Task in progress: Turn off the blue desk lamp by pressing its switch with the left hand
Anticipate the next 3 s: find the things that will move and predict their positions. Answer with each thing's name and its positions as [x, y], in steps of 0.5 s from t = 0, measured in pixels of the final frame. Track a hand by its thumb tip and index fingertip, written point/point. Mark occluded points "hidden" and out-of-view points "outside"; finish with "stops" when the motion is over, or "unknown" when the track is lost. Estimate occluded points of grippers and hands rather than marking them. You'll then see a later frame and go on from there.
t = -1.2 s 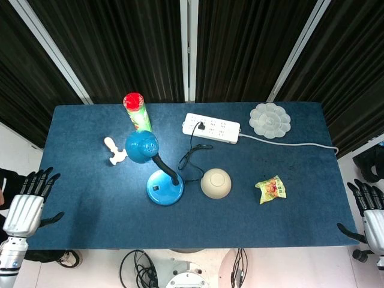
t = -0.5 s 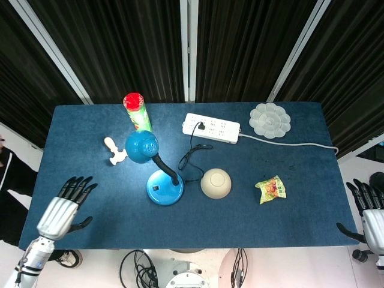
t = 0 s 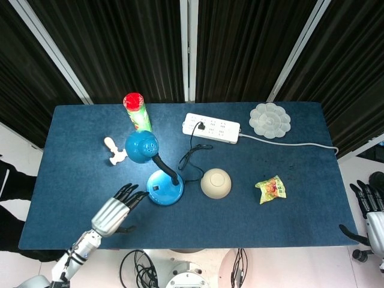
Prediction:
left robot hand: [134, 227]/[148, 193] [145, 222]/[160, 190] [148, 217]/[162, 186] [148, 217]/[161, 186] [148, 217]/[161, 186] [142, 215]/[156, 183] [98, 209]/[102, 173]
right robot hand: [340, 226]/[350, 184] [344, 225]/[355, 184] [346, 225]/[357, 184] [347, 226]/[359, 185] [346, 227]/[358, 185] [345, 225]/[357, 184] [340, 225]/[350, 184]

